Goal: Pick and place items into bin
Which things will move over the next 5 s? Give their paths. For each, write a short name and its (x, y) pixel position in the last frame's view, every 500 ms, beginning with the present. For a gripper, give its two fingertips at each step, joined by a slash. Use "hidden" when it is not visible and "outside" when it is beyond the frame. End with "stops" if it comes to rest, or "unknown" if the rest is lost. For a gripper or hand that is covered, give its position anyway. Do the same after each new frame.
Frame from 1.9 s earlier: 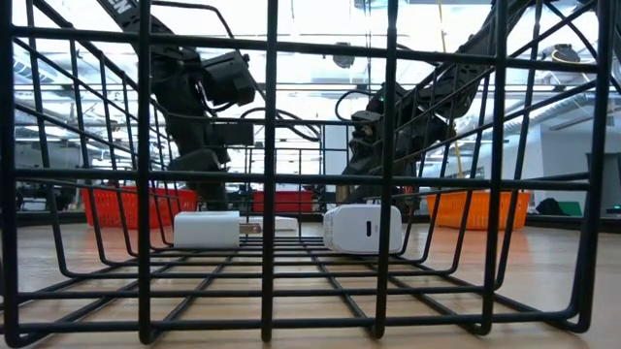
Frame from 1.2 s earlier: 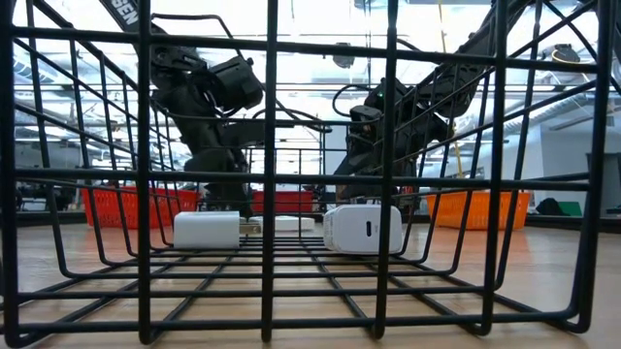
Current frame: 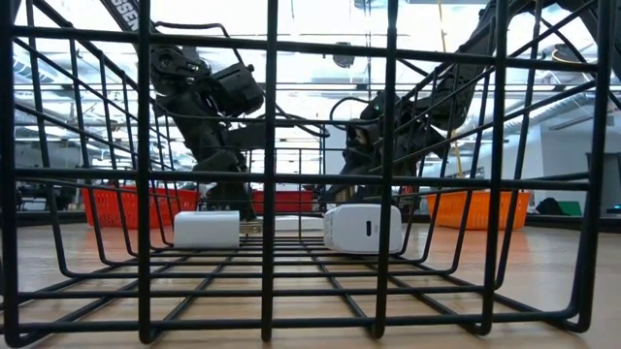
flat white box: (291, 225) (295, 225) (295, 222) (296, 224) (295, 225) (298, 225) (299, 221) (296, 215) (294, 209) (297, 210) (310, 226)
robot's left gripper: (253, 221)/(253, 221) (260, 217)/(260, 217) (245, 218)/(245, 218) (249, 216)/(249, 216) (262, 210)/(262, 210) (261, 241)/(261, 240) (269, 227)/(269, 227) (267, 228)/(267, 227) (263, 229)/(263, 229) (270, 225)/(270, 225) (272, 224)/(272, 224)
robot's right gripper: (328, 195)/(335, 211) (320, 207)/(329, 225) (322, 213)/(331, 226) (335, 219)/(342, 227) (318, 208)/(325, 218) (319, 210)/(326, 220) (314, 210)/(321, 220) (301, 191)/(306, 203) (299, 187)/(304, 199) (286, 163)/(288, 177) (299, 185)/(303, 197)

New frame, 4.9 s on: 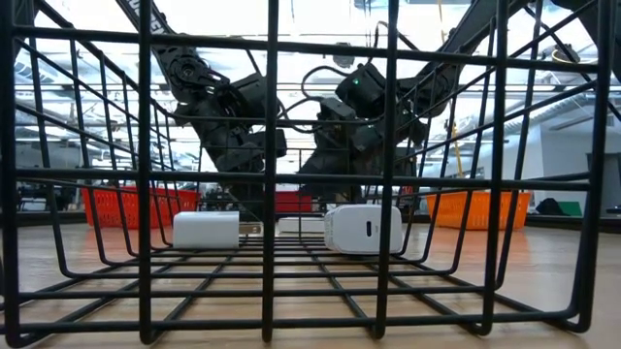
flat white box: (310, 226) (312, 226) (315, 226) (316, 225) (311, 222) (307, 219) (307, 211) (307, 202) stops
robot's left gripper: (273, 223)/(273, 223) (276, 223)/(276, 223) (282, 219)/(282, 219) (294, 222)/(294, 222) (284, 238)/(284, 238) (281, 238)/(282, 238) (283, 237)/(283, 237) (285, 226)/(285, 226) (282, 228)/(282, 228) (278, 229)/(279, 228) (274, 228)/(277, 227)
robot's right gripper: (291, 179)/(295, 191) (329, 199)/(334, 205) (367, 221)/(374, 225) (348, 228)/(354, 233) (334, 219)/(340, 224) (327, 206)/(332, 214) (322, 202)/(327, 210) (293, 162)/(297, 171) (297, 169)/(300, 177) (298, 172)/(302, 181) (306, 178)/(308, 188)

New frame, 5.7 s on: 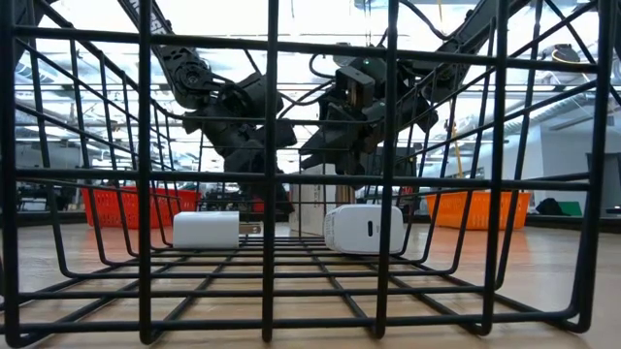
flat white box: (312, 200) (315, 200) (318, 200) (319, 200) (319, 200) (320, 199) (321, 199) (324, 199) (332, 191) (341, 181) (359, 160)
robot's left gripper: (295, 213)/(292, 211) (293, 211)/(289, 208) (286, 217)/(283, 215) (294, 214)/(291, 211) (297, 213)/(293, 210) (287, 222)/(282, 219) (306, 208)/(296, 206) (307, 207)/(297, 204) (303, 206)/(301, 205) (310, 198)/(309, 197) (325, 182)/(325, 180)
robot's right gripper: (314, 181)/(316, 192) (326, 189)/(327, 200) (330, 191)/(331, 202) (332, 189)/(332, 200) (332, 189)/(332, 200) (332, 189)/(332, 200) (333, 187)/(333, 198) (333, 186)/(333, 198) (330, 182)/(329, 194) (322, 132)/(321, 143) (363, 130)/(365, 139)

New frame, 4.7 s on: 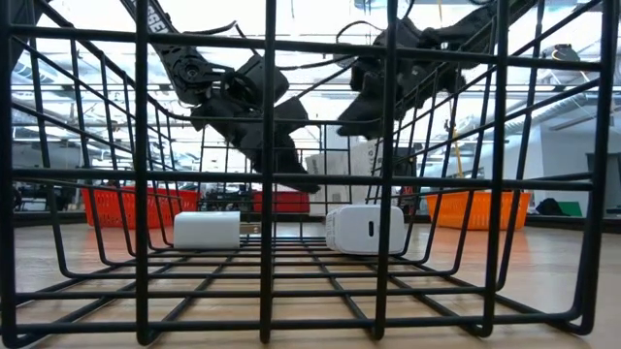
flat white box: (344, 177) (370, 153) (370, 155) (370, 156) (370, 156) (373, 158) hidden hidden hidden hidden hidden
orange plastic basket: (477, 209) (477, 209) (477, 209) (477, 209) (477, 209) (477, 209) (473, 209) (469, 209) (464, 209) (459, 209) (459, 209)
robot's left gripper: (316, 193)/(315, 191) (334, 171)/(334, 168) (339, 163)/(340, 160) (338, 162)/(339, 160) (339, 162)/(340, 159) (335, 167)/(338, 161) (342, 163)/(345, 155) (356, 141)/(358, 134) (358, 126)/(360, 118) (356, 129)/(358, 121) (362, 112)/(362, 101)
robot's right gripper: (335, 117)/(334, 128) (364, 122)/(366, 134) (377, 122)/(381, 137) (380, 112)/(383, 129) (379, 131)/(382, 141) (392, 140)/(393, 142) (434, 121)/(436, 122) (460, 165)/(463, 166) (465, 177)/(471, 180) (450, 172)/(469, 185) (439, 132)/(452, 149)

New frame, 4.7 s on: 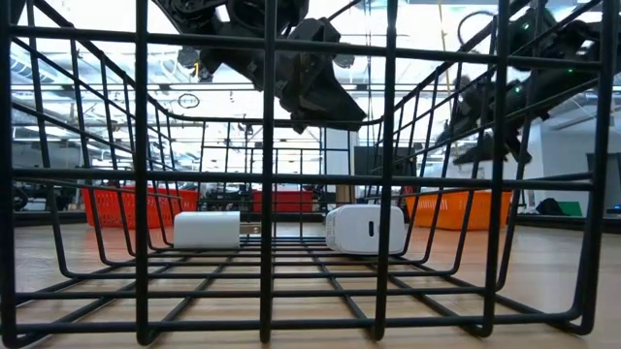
robot's left gripper: (359, 125)/(361, 116) (367, 68)/(364, 53) (297, 6)/outside (211, 69)/(200, 54) (196, 87)/(187, 76) (178, 105)/(170, 95) (181, 114)/(176, 107) stops
robot's right gripper: (438, 148)/(455, 165) (448, 105)/(447, 130) (516, 51)/(481, 85) (536, 40)/(494, 72) (558, 23)/(513, 58) (524, 82)/(499, 103) (535, 78)/(501, 99) stops

